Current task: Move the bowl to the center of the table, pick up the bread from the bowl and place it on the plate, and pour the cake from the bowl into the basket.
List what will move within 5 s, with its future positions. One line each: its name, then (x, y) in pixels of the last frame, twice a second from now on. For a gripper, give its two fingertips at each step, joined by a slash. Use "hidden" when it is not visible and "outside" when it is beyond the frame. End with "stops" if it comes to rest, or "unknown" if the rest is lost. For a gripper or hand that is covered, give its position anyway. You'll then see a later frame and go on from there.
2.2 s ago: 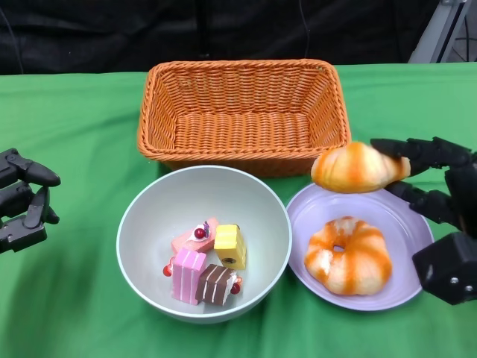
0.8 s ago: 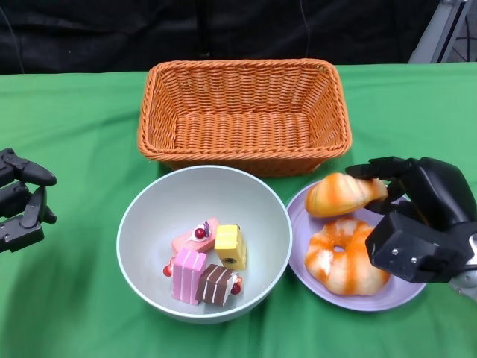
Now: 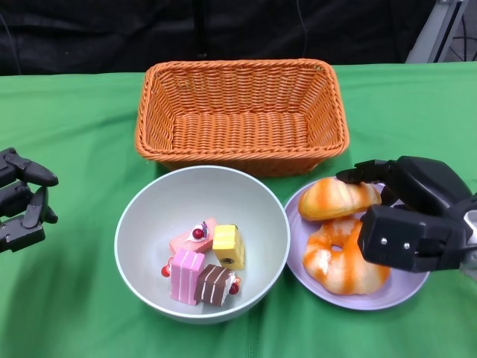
croissant bread: (338, 199) (334, 206) (337, 210) (341, 213) stops
left gripper: (44, 189)/(57, 181) (44, 189)/(57, 181) (45, 189)/(58, 182) (44, 190)/(58, 182) (44, 190)/(59, 183) (49, 193)/(63, 186) (89, 234)/(100, 179) (129, 299)/(166, 227) (132, 309)/(181, 260) (137, 300)/(183, 260) (136, 301)/(182, 258)
right gripper: (363, 210)/(337, 176) (368, 221)/(334, 172) (377, 233)/(340, 178) (382, 241)/(347, 181) (374, 214)/(343, 144) (343, 196)/(335, 143) (358, 223)/(352, 179) (368, 232)/(367, 183) (370, 231)/(373, 179) stops

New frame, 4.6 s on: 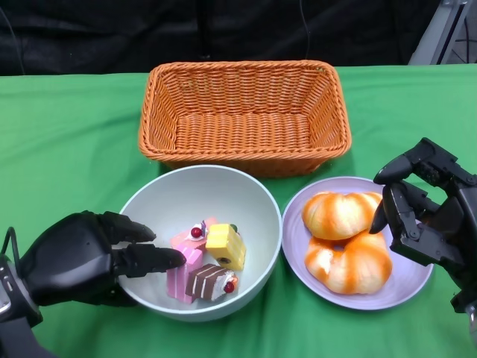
pale blue bowl: (198, 243) (201, 243) (204, 243) (205, 242) (205, 242) (197, 241) (203, 242) (208, 237) (208, 244) (212, 229) (226, 171)
yellow cake slice: (226, 246) (228, 246) (230, 245) (231, 245) (231, 245) (223, 242) (230, 245) (233, 239) (232, 246) (238, 232) (249, 172)
pink striped cake slice: (183, 274) (185, 274) (187, 274) (188, 274) (188, 274) (182, 273) (186, 272) (194, 269) (193, 267) (193, 252) (208, 196)
chocolate cake slice: (210, 283) (213, 283) (216, 283) (218, 283) (218, 283) (212, 281) (215, 282) (224, 277) (224, 273) (227, 257) (242, 198)
light pink cake slice with cherry: (195, 236) (195, 236) (196, 236) (197, 236) (197, 236) (193, 234) (197, 235) (198, 232) (199, 241) (203, 228) (215, 173)
left gripper: (139, 298)/(184, 259) (135, 302)/(181, 258) (130, 306)/(177, 258) (130, 307)/(177, 258) (139, 309)/(186, 267) (129, 312)/(174, 284) (138, 306)/(181, 280) (157, 305)/(181, 291) (158, 309)/(175, 286) (154, 297)/(168, 270) (175, 246)/(184, 215)

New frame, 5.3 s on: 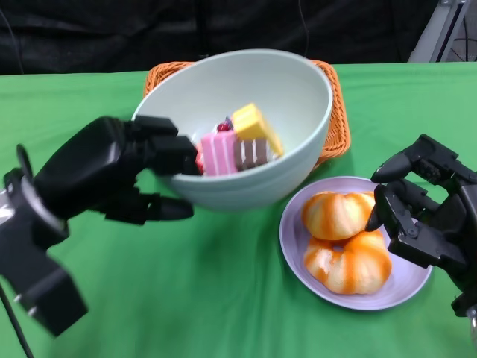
pale blue bowl: (236, 130) (267, 87) (277, 66) (288, 44) (289, 29) (281, 28) (278, 29) (276, 36) (269, 54) (248, 119) (206, 204)
yellow cake slice: (256, 131) (279, 86) hidden hidden hidden (231, 121) (230, 122) (230, 122) (230, 122) hidden (230, 122)
pink striped cake slice: (218, 157) hidden hidden hidden hidden hidden hidden hidden (178, 106) hidden (178, 106)
chocolate cake slice: (253, 157) hidden hidden hidden hidden hidden hidden hidden (184, 131) hidden (184, 131)
light pink cake slice with cherry: (224, 135) hidden hidden hidden (251, 117) (249, 139) (249, 139) (249, 139) (249, 139) hidden (249, 139)
left gripper: (192, 210)/(197, 177) (238, 150)/(228, 98) (250, 105)/(229, 69) (261, 61)/(231, 40) (252, 22)/(224, 21) (234, 9)/(216, 26) (230, 24)/(216, 24) (231, 65)/(220, 19) (227, 113)/(220, 36) (198, 189)/(203, 142) (147, 273)/(159, 245)
right gripper: (367, 230)/(372, 179) (364, 236)/(367, 186) (363, 237)/(367, 189) (362, 239)/(366, 191) stops

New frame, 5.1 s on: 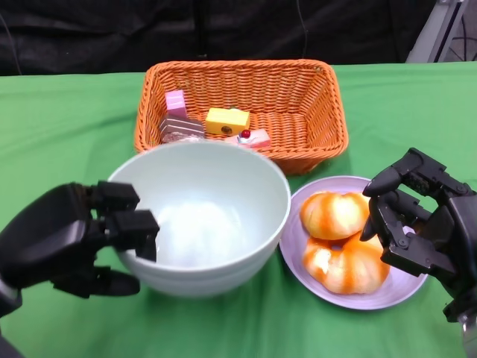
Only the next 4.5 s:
pale blue bowl: (198, 218) (181, 251) (170, 234) (172, 238) (157, 236) (170, 238) stops
left gripper: (139, 286)/(151, 260) (127, 315)/(139, 306) (125, 297)/(136, 291) (89, 335)/(165, 232) (99, 250)/(142, 204) (93, 182)/(78, 171) (95, 184)/(91, 211) (110, 205)/(115, 240) (121, 218)/(128, 250) (130, 228)/(139, 258)
right gripper: (361, 239)/(364, 193) (361, 239)/(363, 192) (361, 239)/(363, 192) (359, 240)/(361, 194) (358, 241)/(360, 195) (358, 245)/(360, 198) (347, 259)/(344, 216) (341, 265)/(337, 226) (342, 290)/(337, 254) (345, 320)/(339, 287)

